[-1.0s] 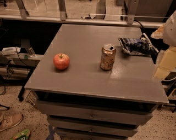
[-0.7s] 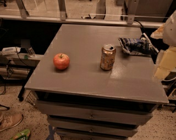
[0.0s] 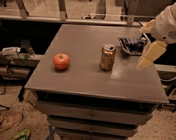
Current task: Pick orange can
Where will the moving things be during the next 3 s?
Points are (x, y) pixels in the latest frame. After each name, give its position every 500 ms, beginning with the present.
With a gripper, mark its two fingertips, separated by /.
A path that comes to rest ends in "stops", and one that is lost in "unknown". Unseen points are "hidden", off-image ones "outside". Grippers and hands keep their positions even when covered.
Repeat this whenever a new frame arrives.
orange soda can: (108, 57) (108, 57) (108, 57) (108, 57) (108, 57) (109, 55) (109, 52)
robot gripper: (139, 69)/(140, 30) (129, 66)/(130, 32) (119, 63)/(119, 33) (113, 63)/(113, 37) (108, 63)/(106, 43) (107, 60)/(107, 42) (106, 56)/(107, 42)

